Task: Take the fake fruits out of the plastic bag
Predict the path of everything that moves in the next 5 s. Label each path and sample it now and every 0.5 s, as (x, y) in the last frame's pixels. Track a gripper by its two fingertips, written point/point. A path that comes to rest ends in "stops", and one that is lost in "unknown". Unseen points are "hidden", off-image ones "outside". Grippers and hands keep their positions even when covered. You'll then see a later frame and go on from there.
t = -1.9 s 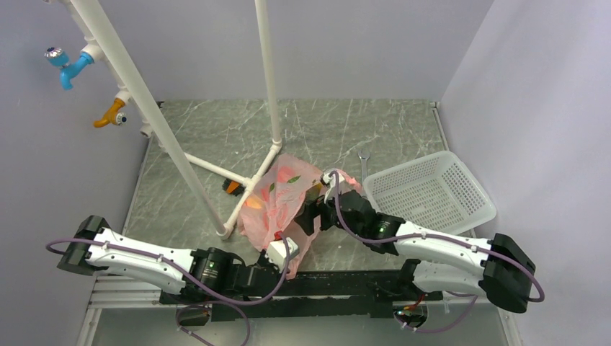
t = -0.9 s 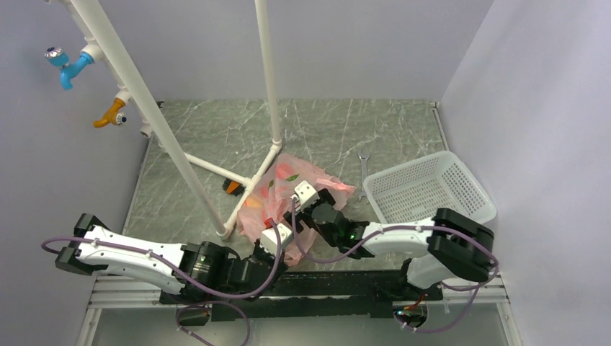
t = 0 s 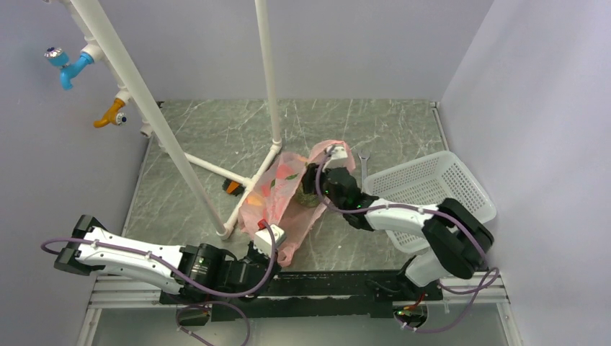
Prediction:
green melon: (305, 191) (309, 197) (312, 202) (307, 202) (302, 202) (308, 202) (316, 204) (313, 203) (304, 201) (305, 200) (309, 199)
robot's left gripper: (280, 267)/(280, 267) (273, 263)/(274, 263) (275, 244)/(275, 244) (280, 248)/(280, 248) stops
robot's right gripper: (301, 177)/(318, 174) (318, 179)/(331, 180) (329, 196)/(339, 197) (320, 219)/(338, 212) (302, 223)/(320, 206) (281, 199)/(294, 187) (313, 203)/(326, 196) (326, 215)/(341, 209) (307, 215)/(327, 201) (283, 206)/(291, 199) (317, 213)/(325, 210)

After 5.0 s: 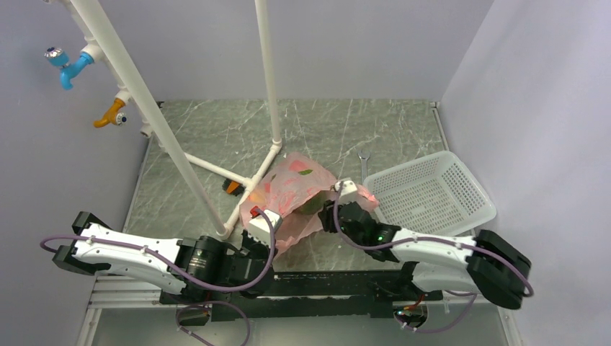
green melon: (309, 199) hidden hidden hidden hidden (303, 213) (317, 208) (353, 188) (406, 191) hidden hidden
robot's left gripper: (276, 250)/(276, 250) (269, 263)/(269, 263) (265, 265)/(265, 265) (273, 267)/(273, 267) (275, 267)/(275, 267) (284, 259)/(284, 259) (286, 259)/(286, 259) (290, 264)/(290, 264) (291, 263)/(291, 263) (292, 264)/(292, 264) (297, 266)/(297, 266)
robot's right gripper: (318, 213)/(327, 209) (288, 227)/(298, 215) (274, 220)/(283, 210) (264, 208)/(275, 201) (280, 198)/(281, 198) (288, 227)/(288, 226) (301, 214)/(301, 213) (337, 169)/(337, 168) (414, 154)/(415, 154) (398, 173)/(399, 173) (403, 173)/(404, 173)

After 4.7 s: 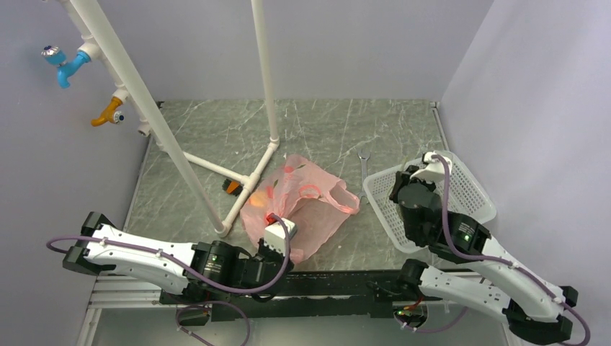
pink plastic bag: (295, 205) (296, 206) (297, 206) (296, 205) (289, 206) (291, 207) (292, 207) (288, 207) stops
green melon: hidden (408, 211) (396, 202) (396, 202) (396, 201) (396, 201) (396, 201) (396, 201) (396, 201) hidden (396, 201)
robot's left gripper: (293, 264)/(293, 264) (298, 267)/(298, 267) (300, 266)/(300, 266) (295, 265)/(295, 265) (286, 265)/(286, 265) (279, 265)/(279, 265) (277, 266)/(277, 266) (280, 268)/(280, 268) (285, 270)/(285, 270) (285, 271)/(285, 271) (280, 265)/(280, 265)
robot's right gripper: (400, 172)/(401, 172) (396, 178)/(397, 178) (376, 176)/(392, 182) (355, 174)/(372, 174) (296, 223)/(306, 208) (295, 232)/(300, 227) (282, 208)/(290, 206) (275, 198)/(288, 195) (265, 190)/(283, 186) (272, 192)/(273, 192) (289, 220)/(290, 219)

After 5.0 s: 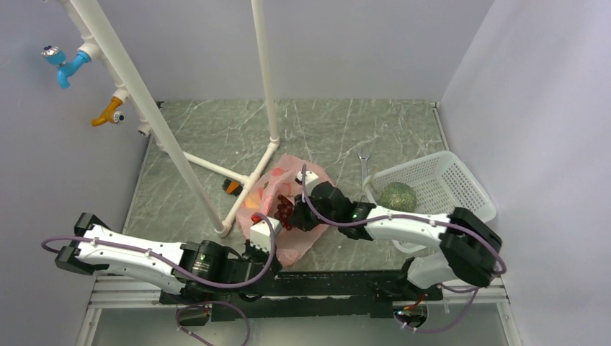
dark red grapes: (284, 210) (287, 208) (322, 166) (387, 170) (406, 189) (405, 214) (406, 226) (408, 223) (408, 223) hidden (408, 223)
robot's right gripper: (289, 220)/(290, 219) (284, 220)/(285, 220) (324, 166)/(325, 166) (400, 172)/(402, 172) (414, 189)/(415, 190) (399, 201)/(405, 205) (364, 185)/(382, 191) (291, 230)/(298, 222) (277, 234)/(287, 225) (281, 202)/(294, 193) (294, 191)/(311, 179)

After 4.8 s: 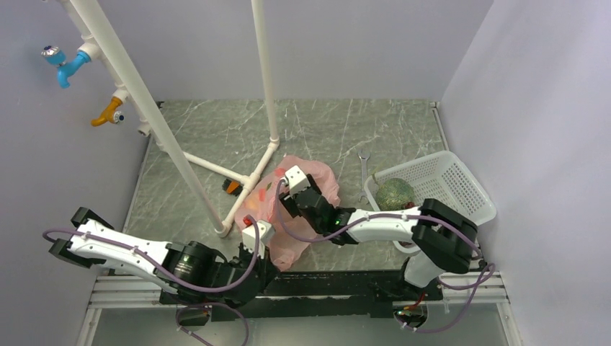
pink plastic bag: (287, 207) (284, 207) (279, 206) (279, 208) (282, 209) (285, 210) (285, 210) (285, 210) (285, 212) (284, 218) (281, 220)
orange mango: hidden hidden hidden (290, 195) (291, 213) (308, 205) (375, 175) (408, 185) (415, 197) (433, 195) (446, 194)
robot's left gripper: (279, 271)/(279, 271) (280, 271)/(280, 271) (282, 272)/(282, 272) (283, 274)/(283, 274) (284, 275)/(284, 275) (285, 275)/(285, 275) (285, 276)/(285, 276) (285, 277)/(285, 277) (282, 277)/(282, 277) (264, 292)/(264, 292) (263, 288)/(263, 288)
robot's right gripper: (288, 197)/(303, 186) (296, 194)/(316, 179) (289, 182)/(300, 173) (290, 186)/(299, 179) (285, 220)/(292, 212) (299, 204)/(306, 195) (383, 168)/(396, 171) (417, 172)/(429, 179) (414, 180)/(429, 191) (368, 172)/(395, 177) (286, 239)/(296, 224)

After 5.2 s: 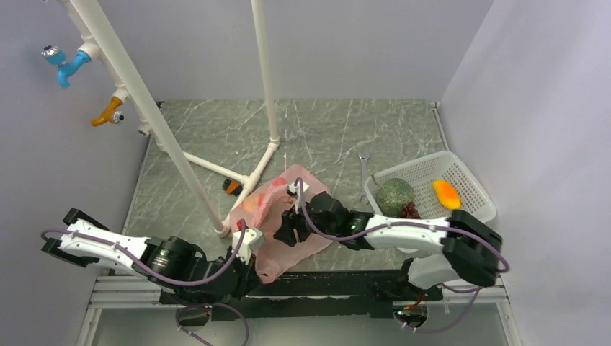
pink plastic bag: (281, 220) (283, 217) (274, 214) (273, 215) (278, 220) (282, 218) (290, 201) (303, 178) stops
yellow lemon: (250, 205) (250, 205) hidden hidden (291, 200) (332, 197) (361, 193) (387, 188) hidden hidden hidden
robot's left gripper: (261, 283)/(261, 283) (257, 275)/(257, 275) (255, 274)/(255, 274) (256, 277)/(256, 277) (247, 283)/(247, 283) (245, 289)/(245, 289) (276, 266)/(276, 266) (306, 231)/(321, 239) (293, 220)/(314, 234) (273, 234)/(289, 246) (273, 234)/(287, 247)
robot's right gripper: (273, 236)/(283, 225) (254, 224)/(271, 209) (238, 217)/(256, 199) (242, 214)/(254, 202) (280, 204)/(295, 193) (325, 195)/(341, 186) (346, 192)/(366, 186) (379, 183)/(400, 184) (381, 185)/(403, 188) (414, 181)/(433, 192) (406, 185)/(432, 200)

